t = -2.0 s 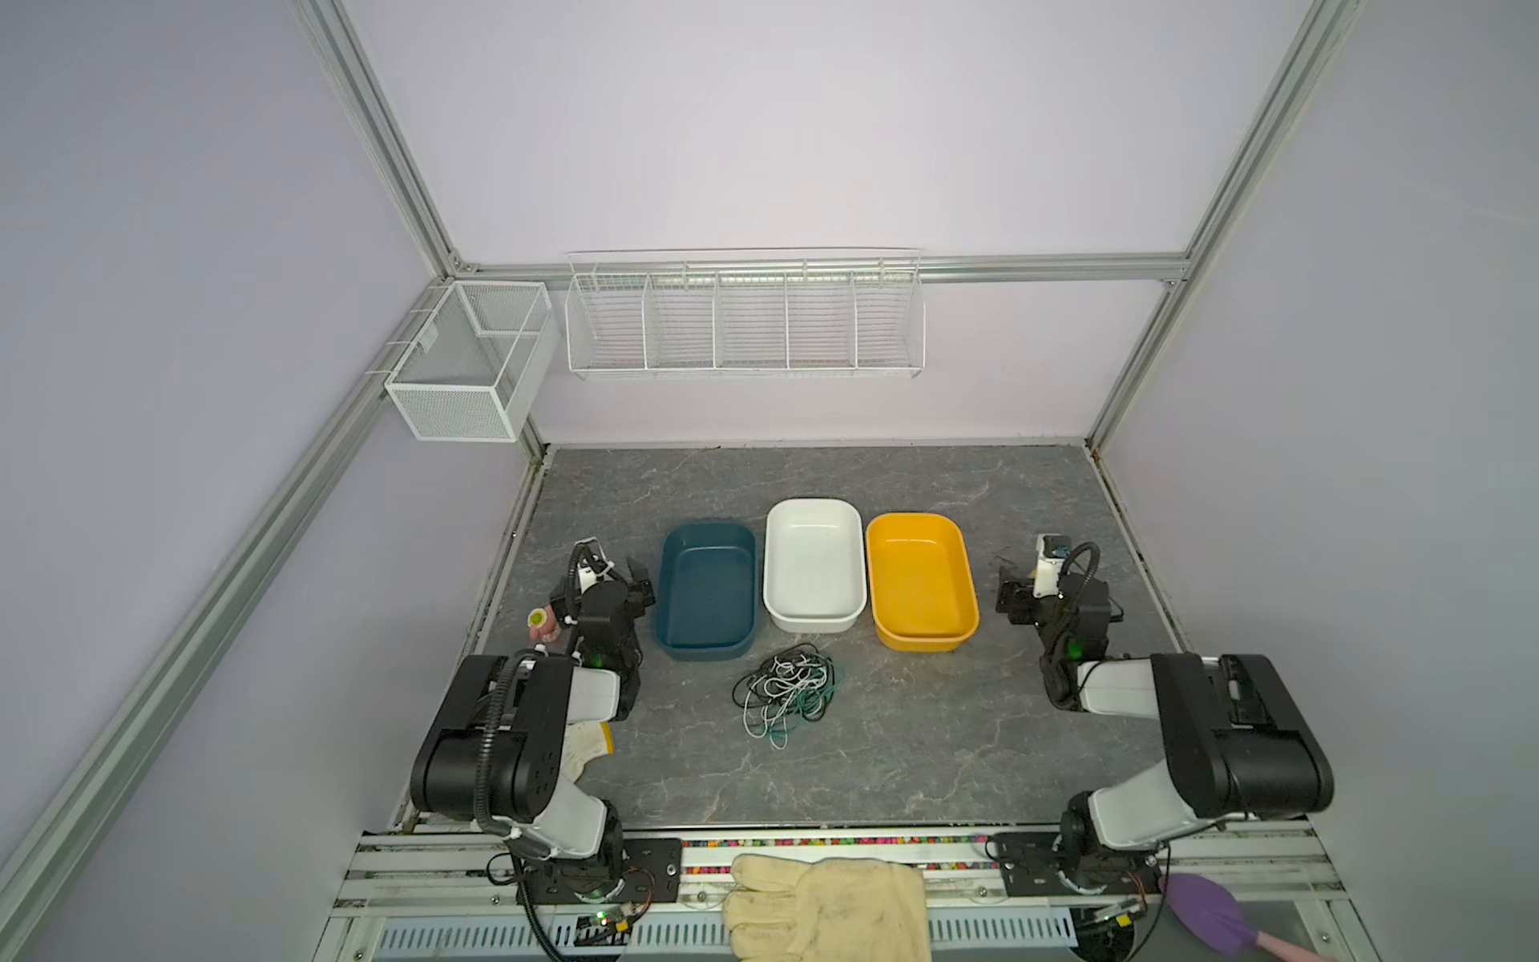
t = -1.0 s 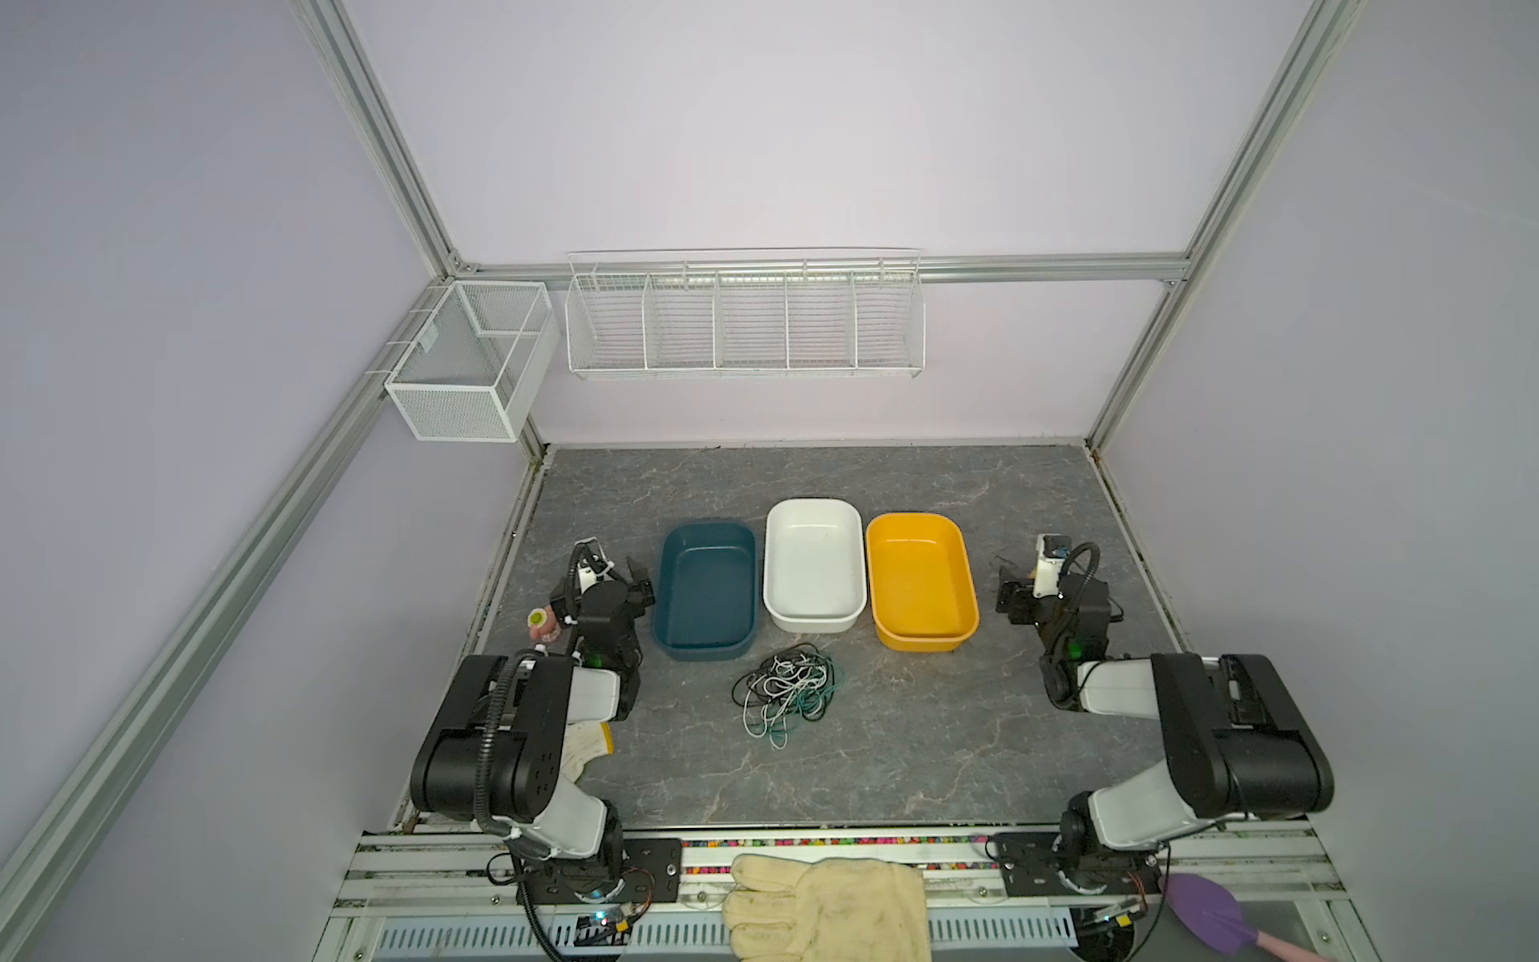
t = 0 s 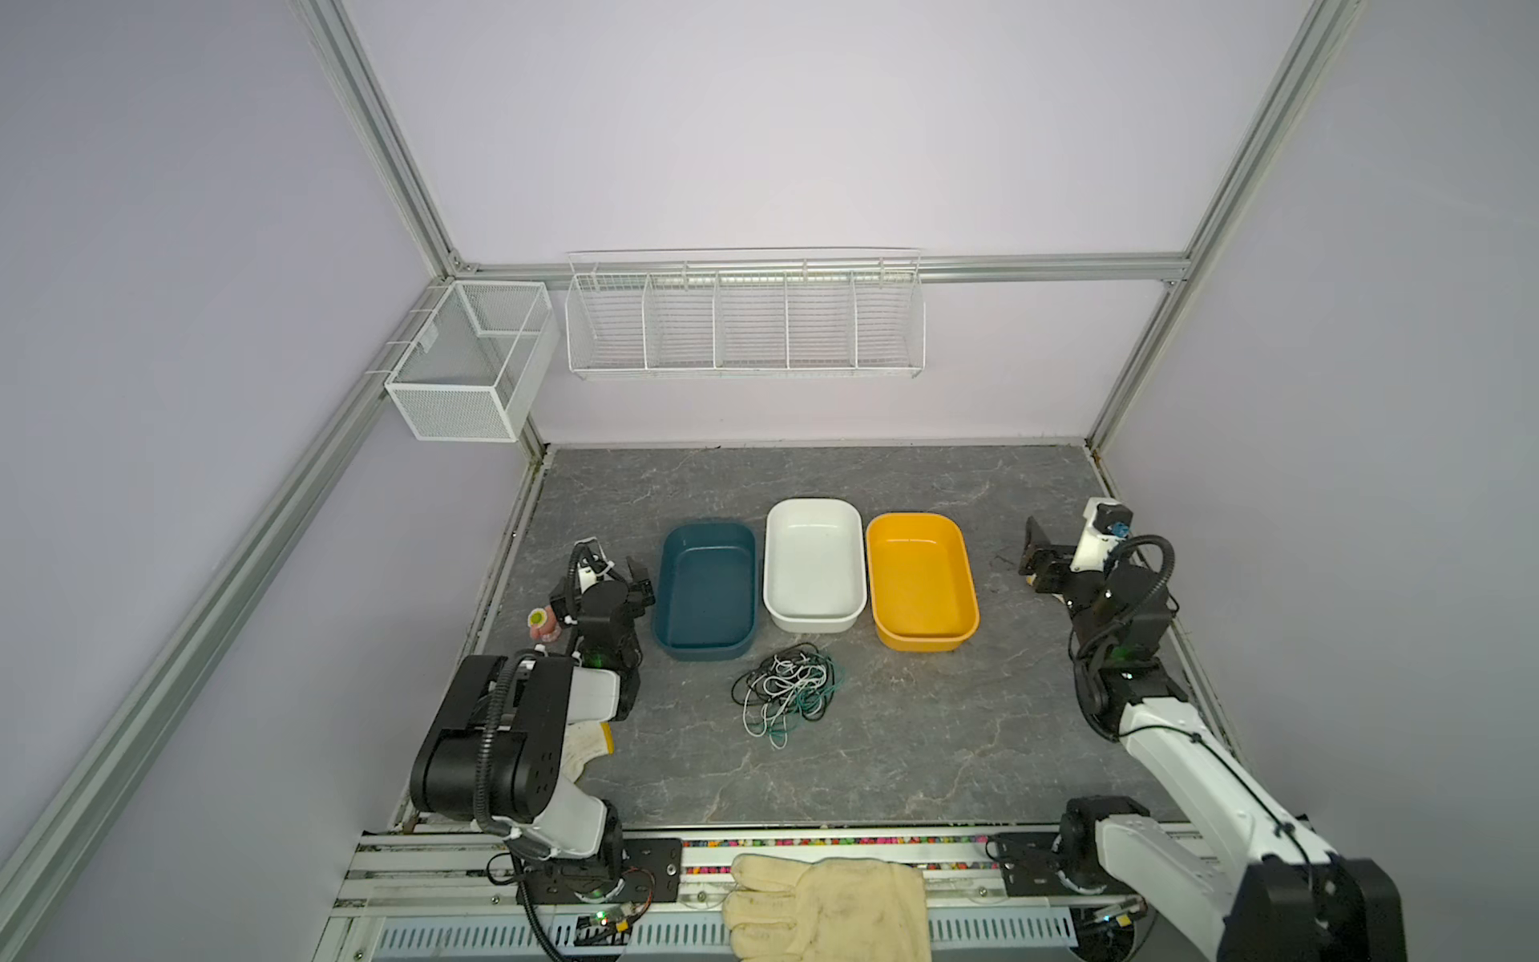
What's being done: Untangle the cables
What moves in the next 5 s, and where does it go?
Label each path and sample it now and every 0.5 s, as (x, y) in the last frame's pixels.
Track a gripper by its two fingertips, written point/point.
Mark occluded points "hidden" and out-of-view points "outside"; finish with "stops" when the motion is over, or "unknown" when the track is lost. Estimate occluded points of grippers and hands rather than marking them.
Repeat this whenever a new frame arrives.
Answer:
robot's left gripper: (567, 579)/(628, 562) (552, 514)/(616, 488) (607, 554)/(666, 532) (662, 623)/(719, 605) (686, 654)/(741, 639) (700, 669)/(754, 654) (726, 675)/(779, 664) (738, 690)/(792, 682) (738, 695)/(793, 688) stops
robot's right gripper: (1028, 520)/(1086, 524) (1002, 508)/(1041, 528) (879, 581)/(923, 584) (820, 659)/(848, 646) (808, 674)/(830, 652) (811, 664)/(819, 655) (803, 661)/(805, 660) (800, 669)/(811, 656) (800, 663)/(811, 650) (801, 645)/(803, 644) (810, 635)/(812, 633)

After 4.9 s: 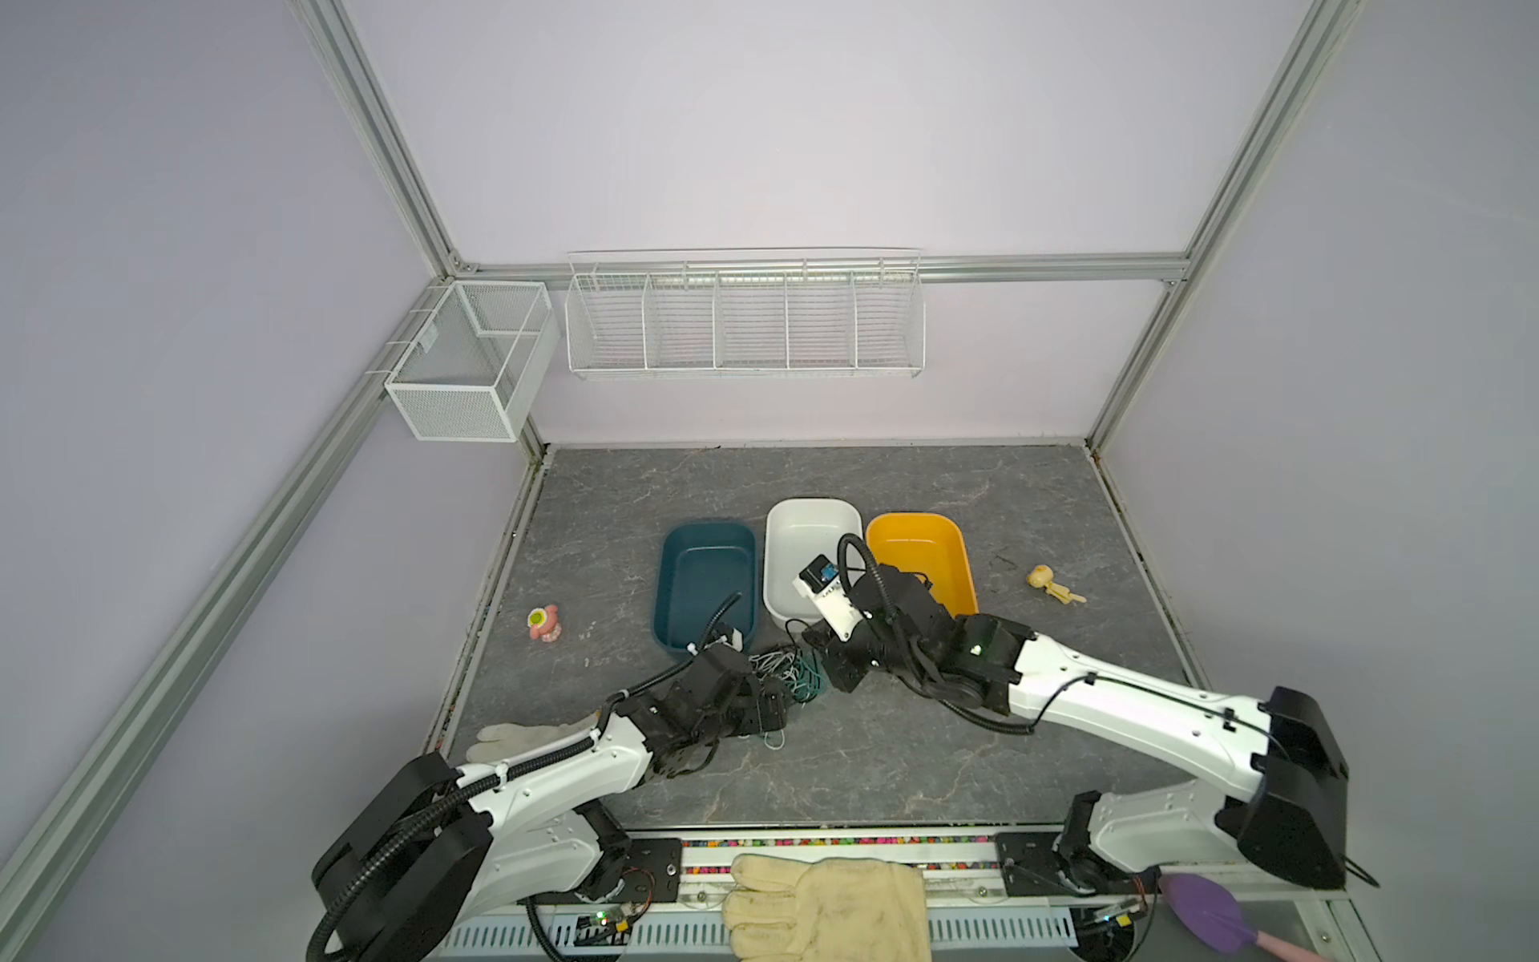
black cable: (801, 659) (808, 649) (822, 638) (839, 620) (872, 595) (923, 551) (948, 544) (961, 541) (957, 539) (916, 533) (863, 525)
robot's left gripper: (733, 705)/(787, 698) (735, 700)/(789, 693) (735, 699)/(789, 691) (735, 697)/(789, 691) (738, 690)/(792, 685) (716, 704)/(774, 698) (722, 654)/(784, 654) (717, 585)/(786, 598) (685, 555)/(754, 578) (653, 571)/(725, 586) (648, 569)/(721, 583)
robot's right gripper: (804, 637)/(805, 635) (829, 630)/(830, 628) (849, 613)/(851, 611) (879, 593)/(881, 591) (925, 569)/(927, 566) (968, 522)/(971, 521) (987, 511)/(989, 510) (998, 513)/(1000, 513) (989, 514)/(992, 513) (960, 494)/(962, 494) (891, 480)/(894, 479)

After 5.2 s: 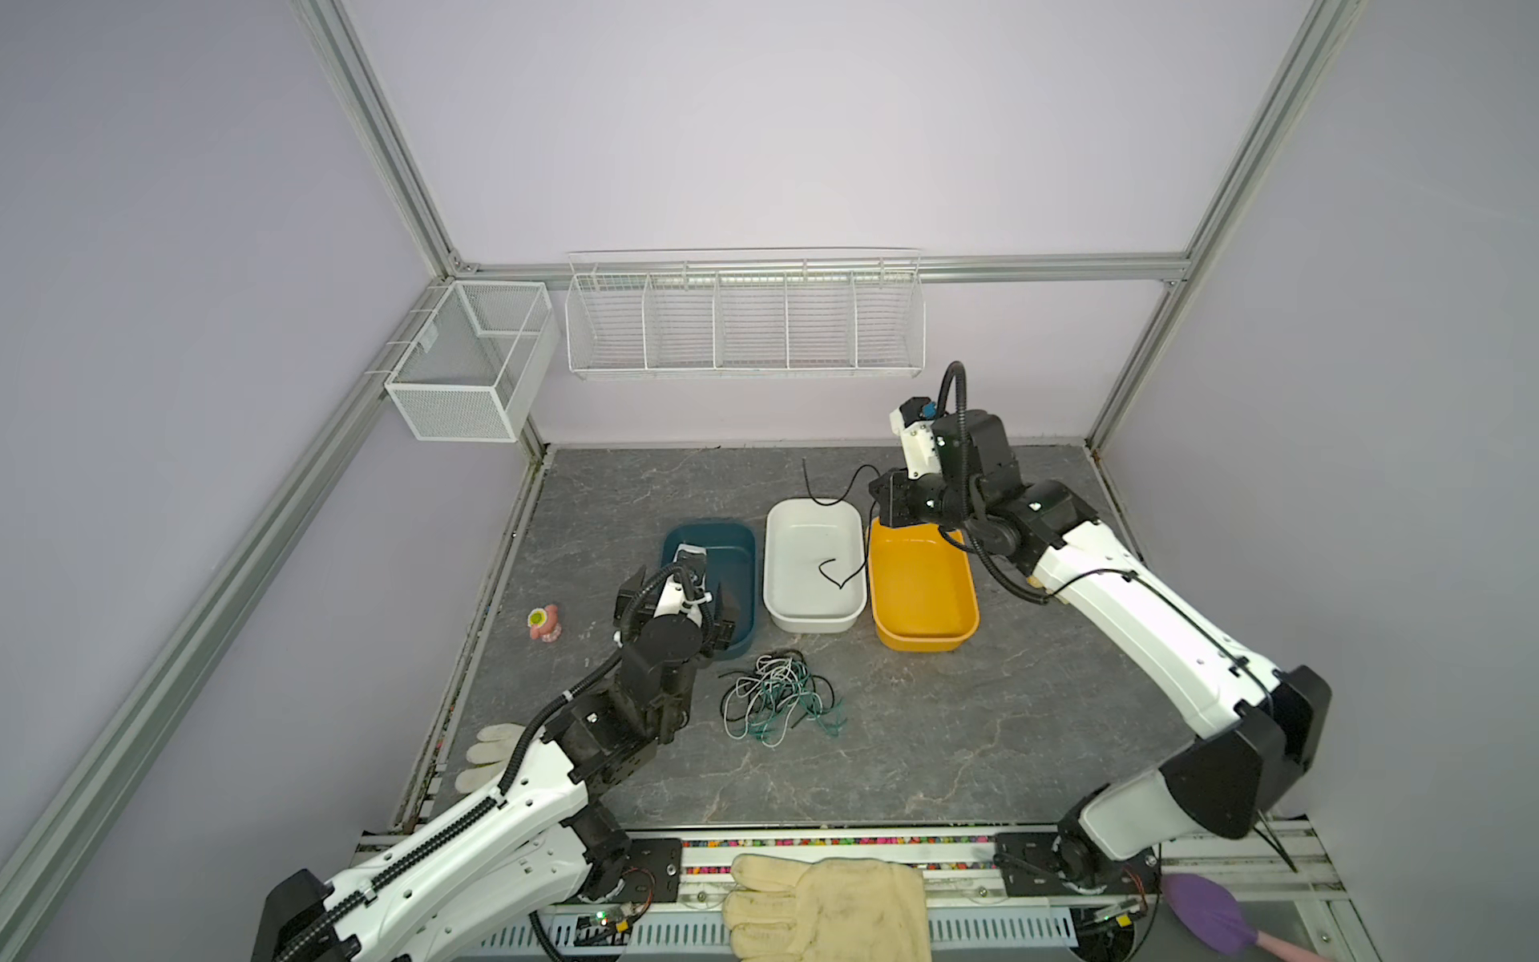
black cable: (842, 522) (812, 556) (802, 577) (802, 581) (809, 581) stops
robot's left gripper: (646, 569)/(718, 582) (644, 567)/(718, 580) (651, 569)/(723, 584) (652, 569)/(724, 585) (653, 569)/(725, 586) (657, 569)/(728, 587) (666, 574)/(734, 595) (667, 575)/(735, 597) (671, 577)/(738, 600) (675, 568)/(743, 591) (701, 640)/(766, 647)
robot's right gripper: (870, 488)/(872, 487) (833, 532)/(836, 531) (828, 552)/(830, 552) (820, 555)/(831, 553) (818, 563)/(841, 558) (809, 564)/(839, 555) (787, 648)/(812, 635) (778, 666)/(794, 659) (781, 670)/(794, 665) (787, 670)/(790, 669) (786, 659)/(789, 658)

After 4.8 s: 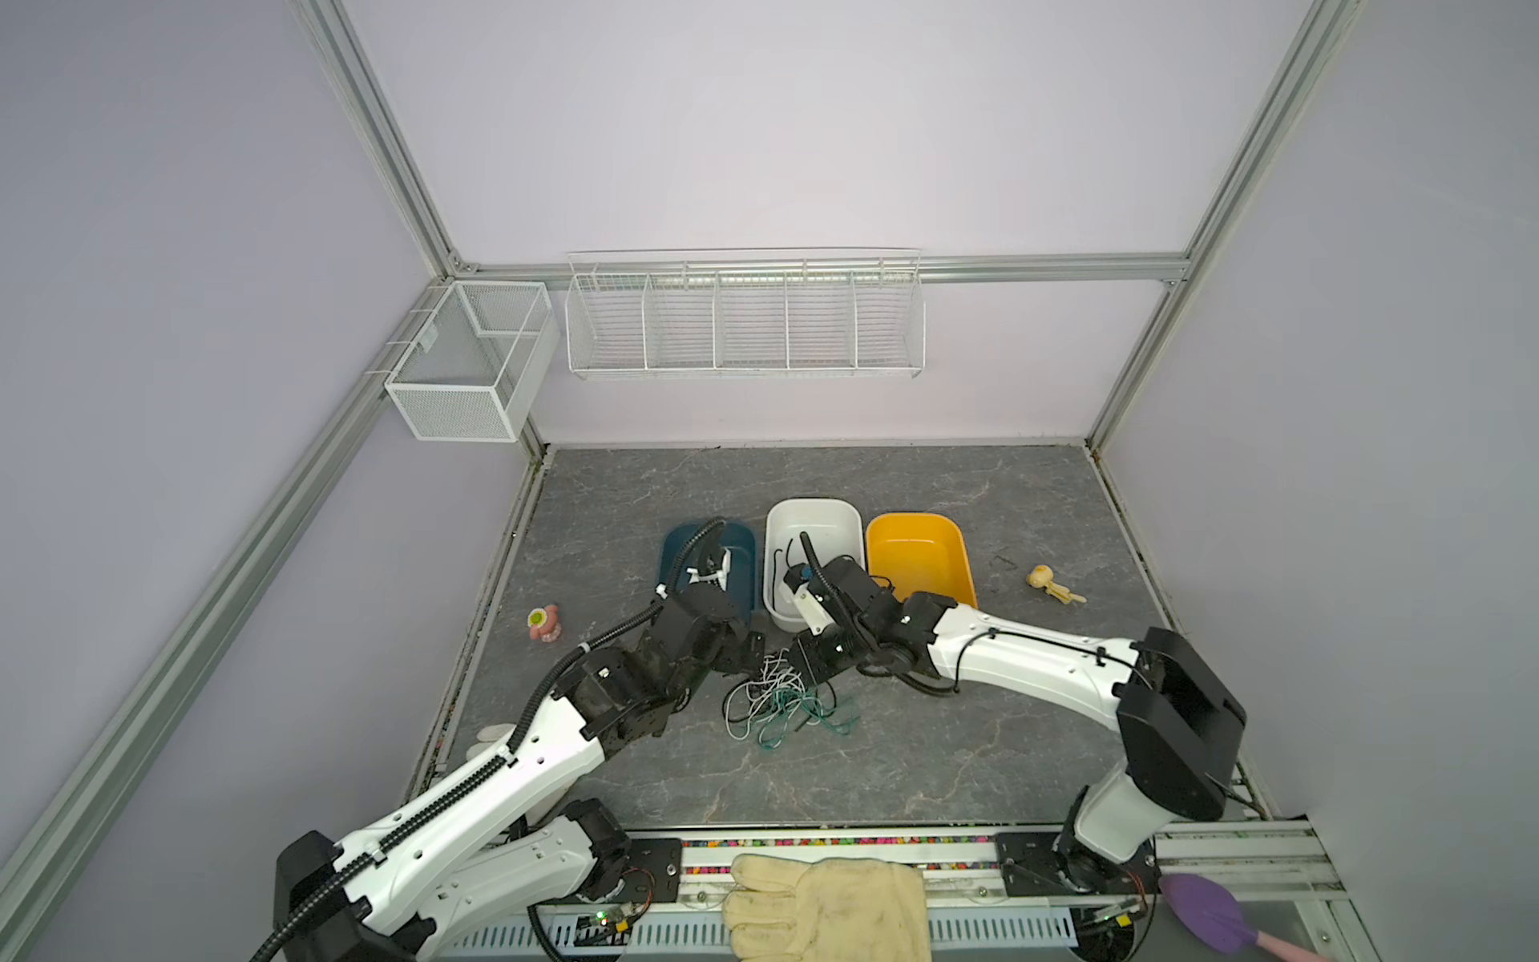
white cable: (782, 685) (784, 679) (784, 674) (784, 668) (802, 650) (833, 615) (859, 601) (880, 581) (891, 567) (885, 566) (864, 564)
robot's left gripper: (692, 604)/(760, 616) (707, 677)/(768, 676) (713, 695)/(770, 689) (712, 705)/(768, 698) (713, 708)/(769, 701) (716, 710)/(771, 703) (717, 709)/(772, 702) (700, 676)/(759, 670) (653, 616)/(724, 618) (614, 625)/(689, 631) (607, 620)/(683, 623)
robot's right gripper: (788, 661)/(790, 660) (785, 655)/(788, 653) (782, 653)/(784, 651) (792, 642)/(794, 640) (832, 607)/(834, 604) (864, 573)/(867, 571) (902, 542)/(904, 539) (911, 532)/(914, 531) (920, 535)/(922, 533) (917, 534)/(919, 533) (901, 533)/(904, 532)

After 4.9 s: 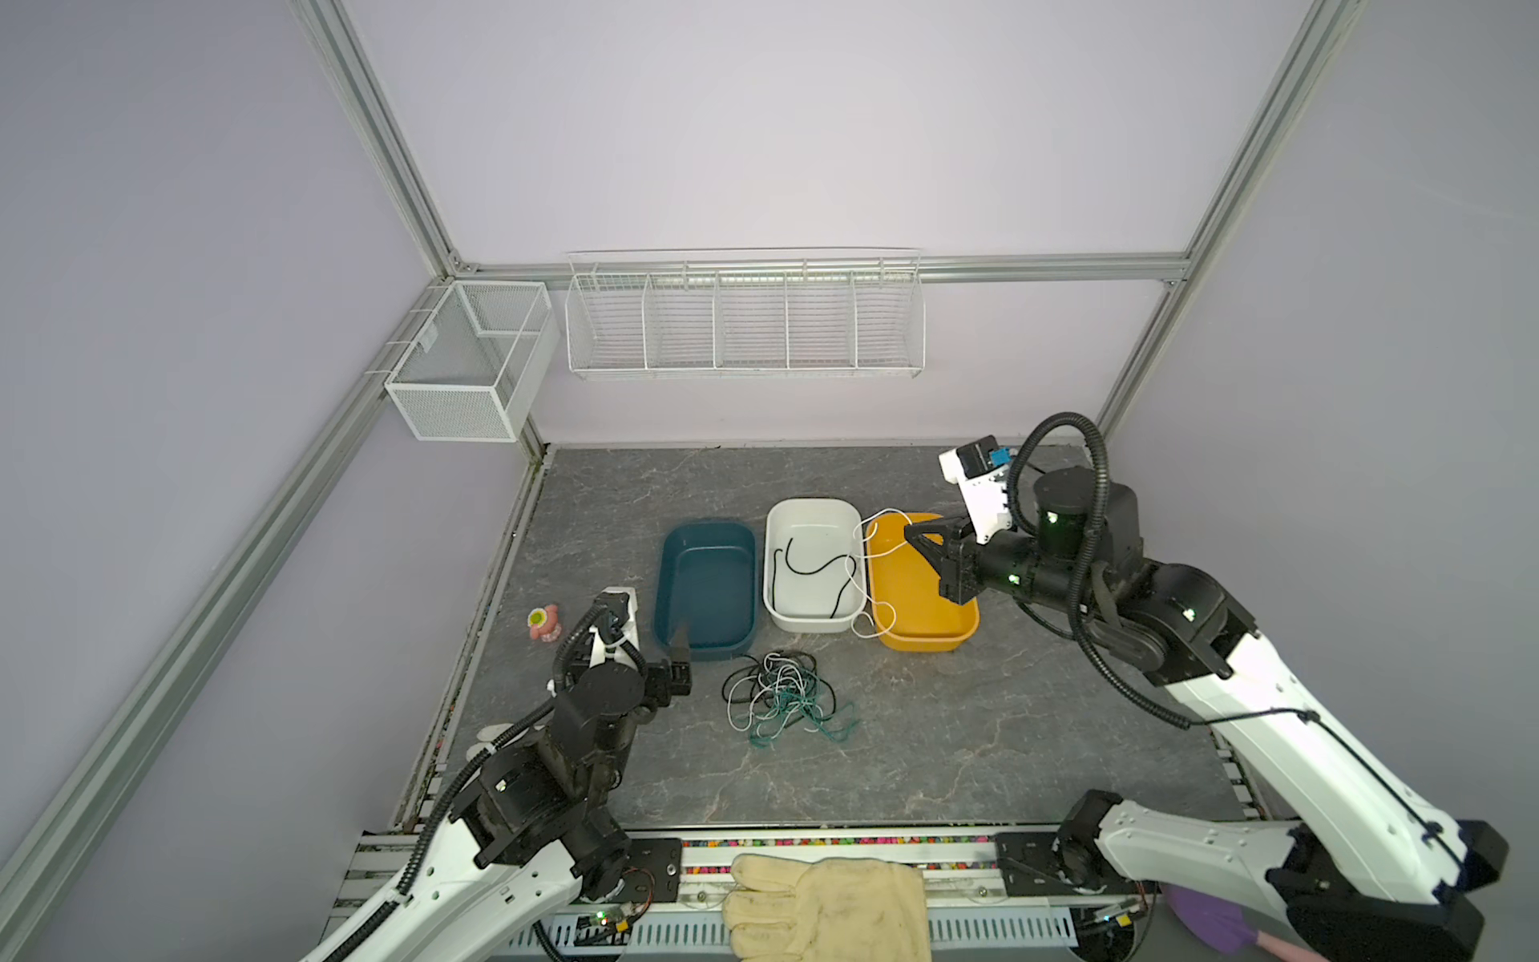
white cable: (873, 568) (840, 556) (787, 542) (735, 548) (719, 572) stops
robot's left gripper: (606, 621)/(682, 623) (610, 619)/(686, 623) (614, 618)/(689, 624) (622, 616)/(696, 625) (628, 618)/(701, 627) (630, 618)/(703, 629) (635, 619)/(707, 632) (652, 623)/(722, 641) (673, 629)/(737, 656) (677, 629)/(741, 657) (688, 633)/(749, 665)
robot's right gripper: (905, 532)/(907, 531) (882, 530)/(884, 529) (812, 504)/(814, 503) (745, 506)/(747, 506) (727, 540)/(730, 540) (722, 559)/(731, 557) (730, 587)/(769, 572) (786, 647)/(828, 625) (791, 676)/(817, 658) (792, 684)/(810, 673) (796, 681)/(802, 677)

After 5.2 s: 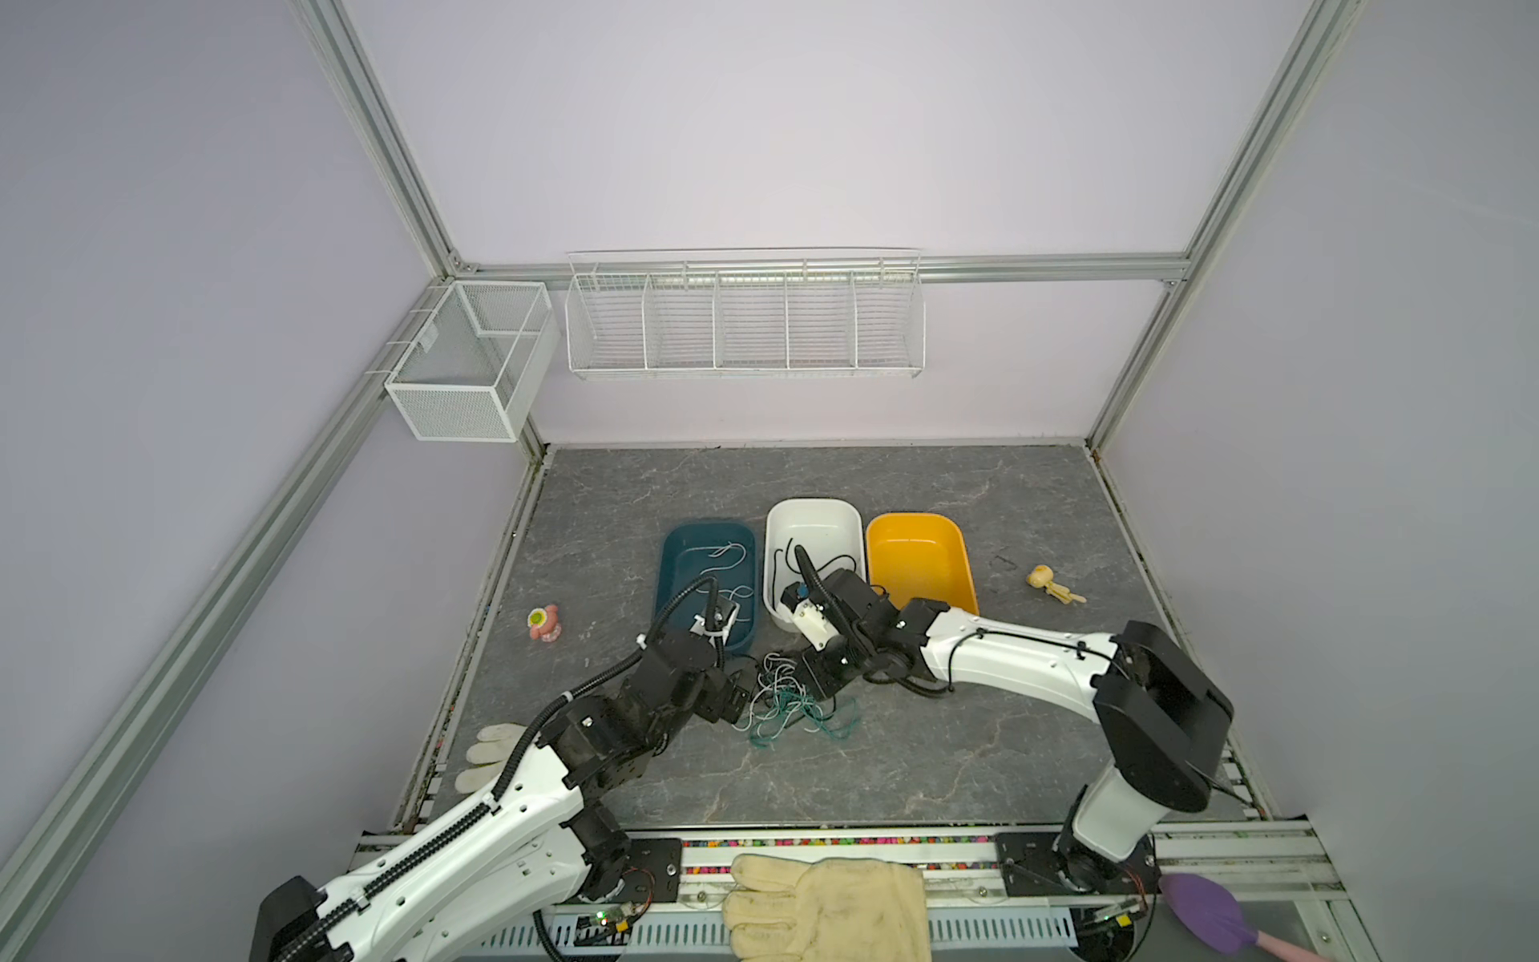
robot's left gripper: (689, 633)/(750, 665) (688, 629)/(750, 660) (697, 635)/(758, 667) (694, 634)/(755, 667) (703, 639)/(762, 675) (719, 647)/(774, 687) (714, 649)/(770, 686) (738, 652)/(785, 676) (744, 673)/(772, 680) (751, 677)/(771, 681) (758, 688)/(766, 689)
robot's right gripper: (795, 678)/(797, 677) (787, 671)/(789, 670) (773, 647)/(775, 645) (782, 621)/(784, 620) (779, 616)/(781, 614) (767, 640)/(769, 638) (775, 625)/(777, 623) (786, 614)/(787, 612) stops

